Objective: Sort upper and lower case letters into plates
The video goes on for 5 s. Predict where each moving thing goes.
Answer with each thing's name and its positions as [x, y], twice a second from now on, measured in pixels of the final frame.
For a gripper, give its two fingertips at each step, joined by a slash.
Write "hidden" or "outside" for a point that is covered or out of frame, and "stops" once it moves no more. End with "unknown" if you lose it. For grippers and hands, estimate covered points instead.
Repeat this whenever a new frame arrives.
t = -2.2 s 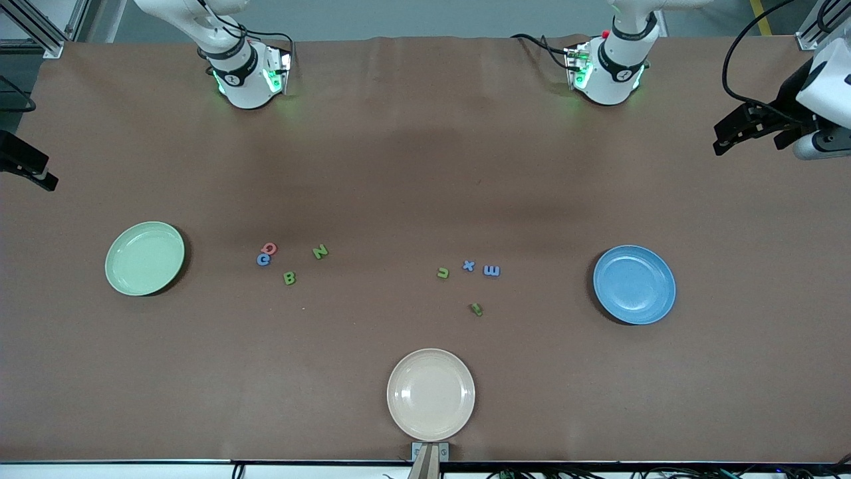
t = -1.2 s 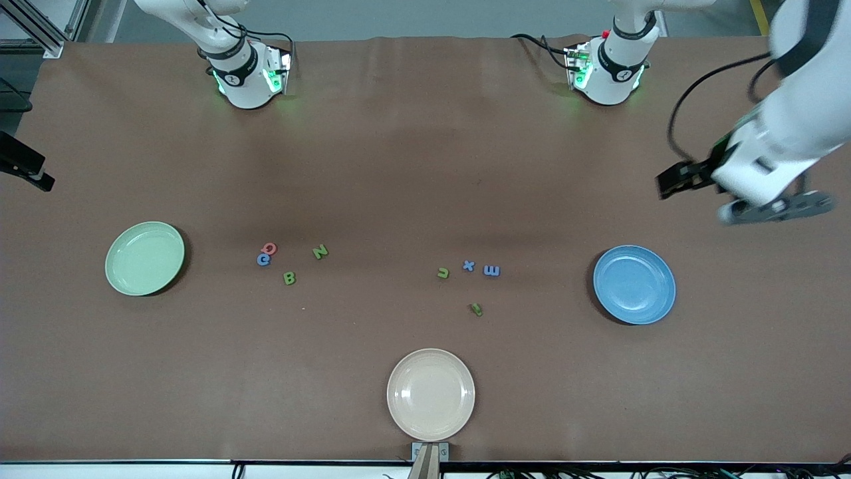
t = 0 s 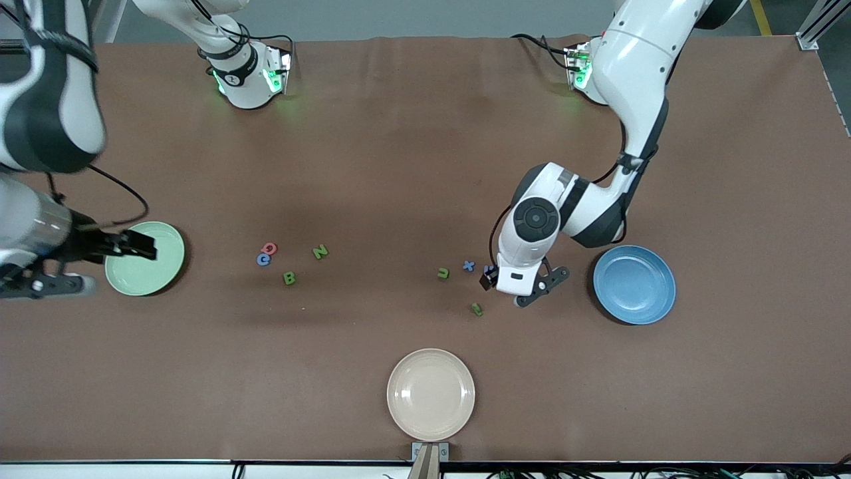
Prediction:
blue letter G: [263, 259] [263, 259] [263, 259] [263, 259] [263, 259] [263, 259] [263, 259] [213, 259] [146, 258] [151, 250] [157, 244]
blue letter m: [491, 270] hidden hidden hidden hidden hidden hidden hidden hidden hidden [629, 289]
robot's left gripper: [494, 283]/[523, 263] [487, 280]/[510, 258] [485, 285]/[504, 263] [487, 283]/[500, 266] [490, 281]/[496, 273] [537, 293]/[545, 285] [609, 293]/[618, 285] [639, 292]/[655, 280] [593, 304]/[621, 280] [522, 322]/[544, 295] [476, 320]/[494, 298]
robot's right gripper: [103, 258]/[152, 254] [181, 269]/[219, 272] [227, 258]/[261, 263] [238, 256]/[268, 263] [249, 255]/[273, 260] [256, 256]/[274, 260] [260, 257]/[271, 260] [223, 264]/[235, 266] [139, 257]/[151, 257] [148, 245]/[159, 244] [143, 244]/[163, 243]

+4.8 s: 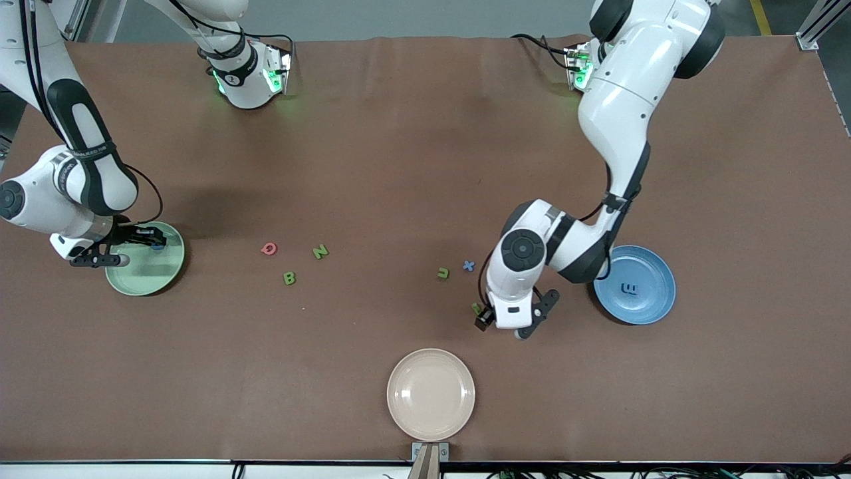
green letter p: [476, 309] hidden hidden hidden hidden hidden hidden [645, 270] stops
robot's left gripper: [486, 323]/[505, 299] [469, 316]/[484, 300] [477, 310]/[479, 307] [538, 316]/[541, 313] [630, 285]/[633, 282] [640, 278]/[656, 267] [574, 281]/[604, 260] [499, 277]/[524, 253] [465, 273]/[481, 250] [462, 277]/[475, 257] [466, 273]/[472, 265]
robot's right gripper: [150, 242]/[164, 242] [138, 250]/[172, 246] [199, 250]/[233, 246] [235, 253]/[268, 253] [251, 250]/[283, 251] [256, 248]/[282, 250] [259, 249]/[280, 250] [260, 250]/[278, 250] [261, 250]/[276, 251] [257, 253]/[271, 254] [190, 248]/[205, 247]

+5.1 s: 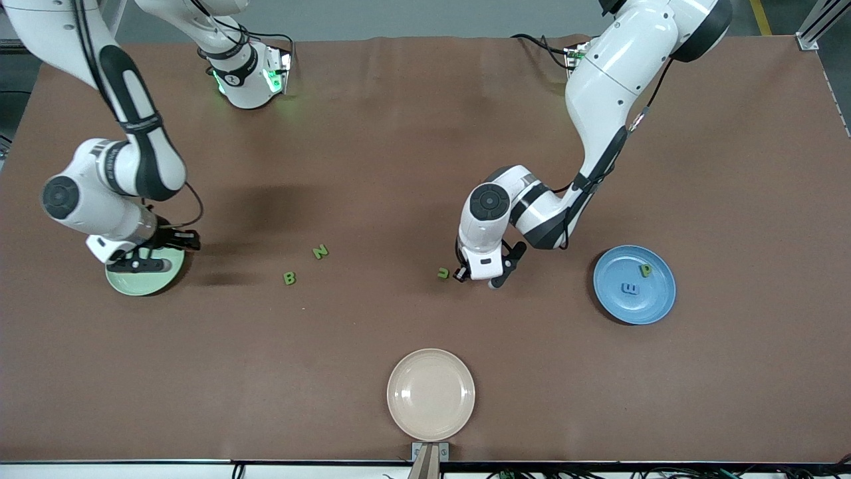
green letter B: [289, 278] [289, 278] [289, 278] [289, 278] [289, 278] [289, 278] [289, 278] [289, 278] [289, 278] [281, 277] [231, 271]
robot's left gripper: [468, 275]/[473, 267] [536, 294]/[544, 286] [622, 289]/[631, 282] [604, 293]/[627, 274] [498, 284]/[523, 259] [447, 284]/[466, 259] [442, 287]/[455, 266] [441, 281]/[449, 267] [477, 296]/[482, 287] [564, 299]/[570, 290] [616, 292]/[624, 285]
robot's right gripper: [180, 247]/[195, 246] [154, 240]/[169, 239] [159, 247]/[173, 246] [151, 251]/[177, 249] [171, 266]/[206, 256] [230, 280]/[264, 267] [263, 280]/[296, 269] [279, 277]/[304, 269] [284, 277]/[301, 272] [287, 277]/[297, 274] [223, 267]/[233, 265]

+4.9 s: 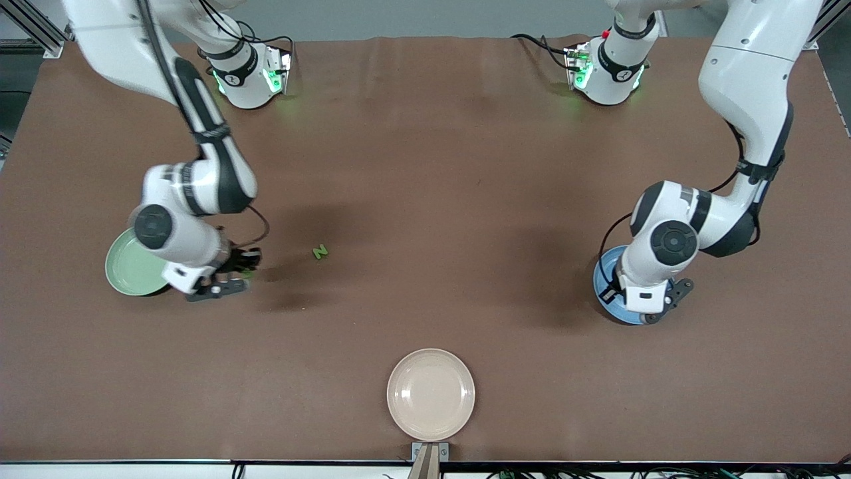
green letter B: [247, 274] [144, 255] [122, 250] [131, 250] stops
robot's left gripper: [611, 292]/[619, 285] [616, 298]/[635, 281] [619, 297]/[654, 273] [673, 274]/[720, 252] [725, 210]/[785, 199] [735, 181]/[795, 172] [736, 175]/[797, 171] [749, 175]/[811, 171] [745, 176]/[806, 172] stops
robot's right gripper: [241, 269]/[252, 267] [124, 253]/[135, 250] [117, 249]/[127, 246] [129, 248]/[138, 245] [121, 252]/[151, 243] [167, 255]/[202, 244] [230, 261]/[263, 243] [275, 249]/[308, 232] [293, 251]/[324, 236] [305, 255]/[332, 241] [309, 257]/[332, 245]

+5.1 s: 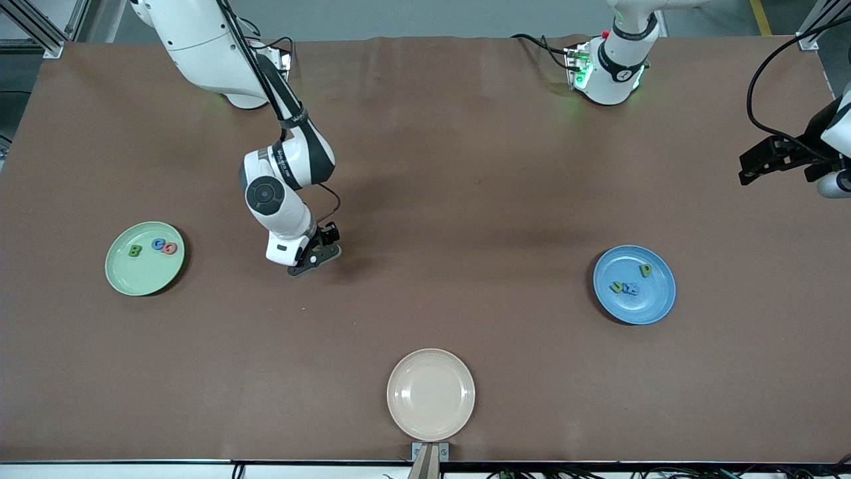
green letter N: hidden hidden hidden hidden [213, 261] [176, 263] [140, 265] [145, 265] [152, 262] stops
robot's right gripper: [310, 257]/[331, 246] [314, 257]/[327, 250] [315, 257]/[325, 251] [278, 256]/[289, 250] [186, 264]/[198, 258] [134, 268]/[147, 262] [135, 268]/[147, 263] [140, 267]/[151, 262] [145, 265]/[159, 258] [122, 262]/[156, 252] [140, 238]/[179, 238]

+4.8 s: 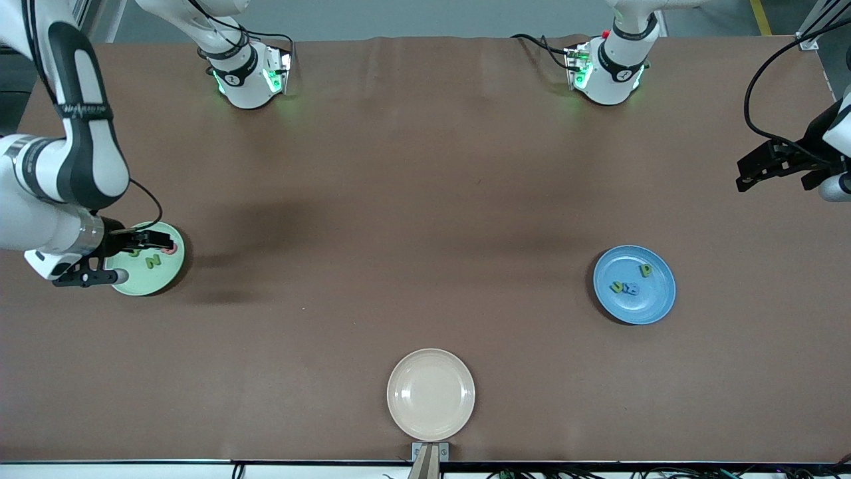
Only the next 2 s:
robot's left gripper: [741, 188]/[802, 186] [743, 187]/[804, 185] [736, 185]/[796, 183] [712, 178]/[767, 178] [710, 167]/[766, 167]
robot's right gripper: [134, 248]/[171, 245] [124, 228]/[165, 229] [58, 211]/[107, 212] [39, 214]/[89, 216] [6, 212]/[60, 215]

